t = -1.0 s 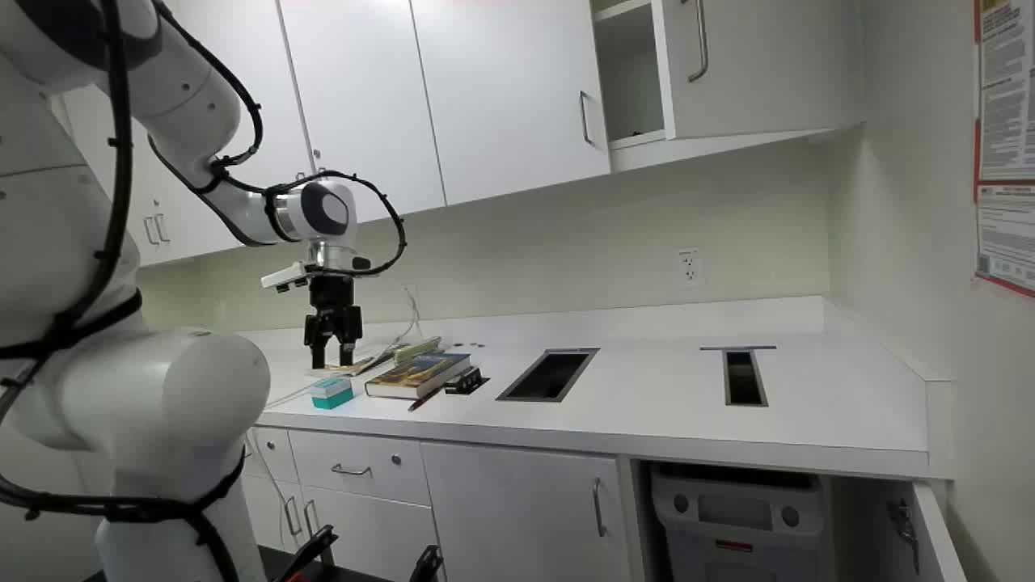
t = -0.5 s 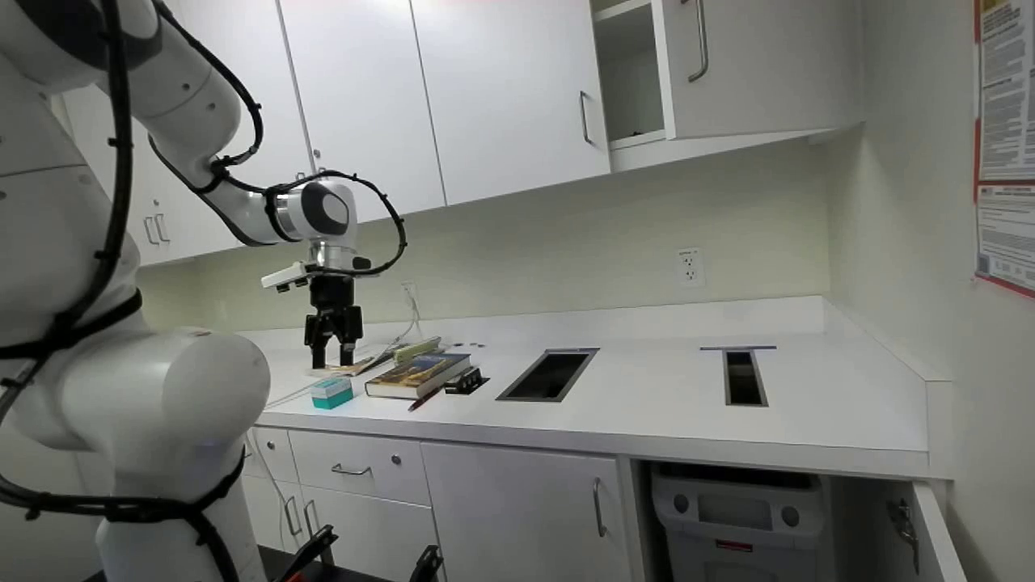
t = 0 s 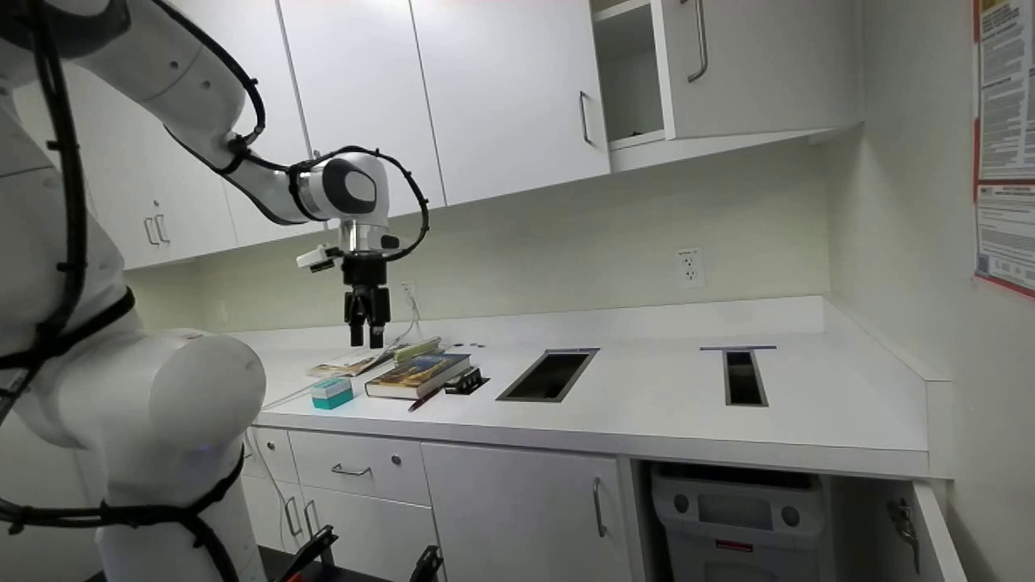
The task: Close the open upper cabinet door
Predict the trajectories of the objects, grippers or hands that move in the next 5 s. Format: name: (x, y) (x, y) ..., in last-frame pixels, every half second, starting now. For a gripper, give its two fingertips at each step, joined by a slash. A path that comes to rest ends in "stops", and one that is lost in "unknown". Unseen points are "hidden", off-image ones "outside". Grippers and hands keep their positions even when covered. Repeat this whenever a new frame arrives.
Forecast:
gripper: (377, 348)/(358, 346) (420, 306)/(409, 297) (430, 261)/(424, 248) (469, 233)/(467, 214) (549, 155)/(550, 127) (622, 76)/(630, 37) (631, 75)/(641, 32) (667, 45)/(674, 7) (677, 40)/(679, 30) (672, 19)/(672, 19) (675, 45)/(675, 45)

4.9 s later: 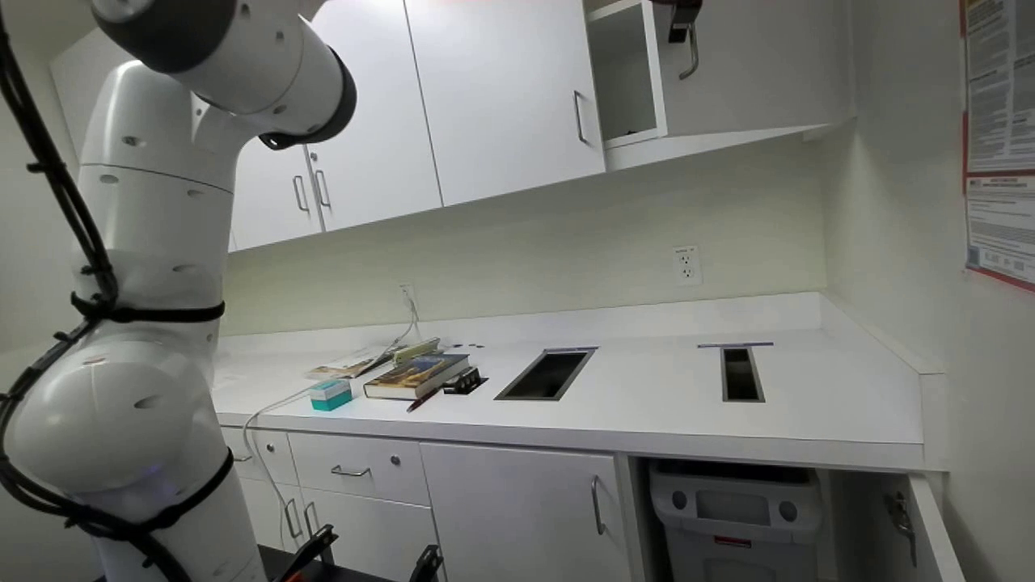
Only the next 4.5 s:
white cabinet door with metal handle: (757, 61) (746, 65) (735, 69) (727, 71) stops
gripper: (676, 41)/(676, 41) (650, 60)/(650, 60) (623, 80)/(624, 79) (615, 90)/(615, 90) (605, 104)/(606, 104) (606, 113)/(606, 112) (573, 107)/(573, 106) (557, 156)/(557, 156) (573, 194)/(573, 194) (562, 197)/(562, 197)

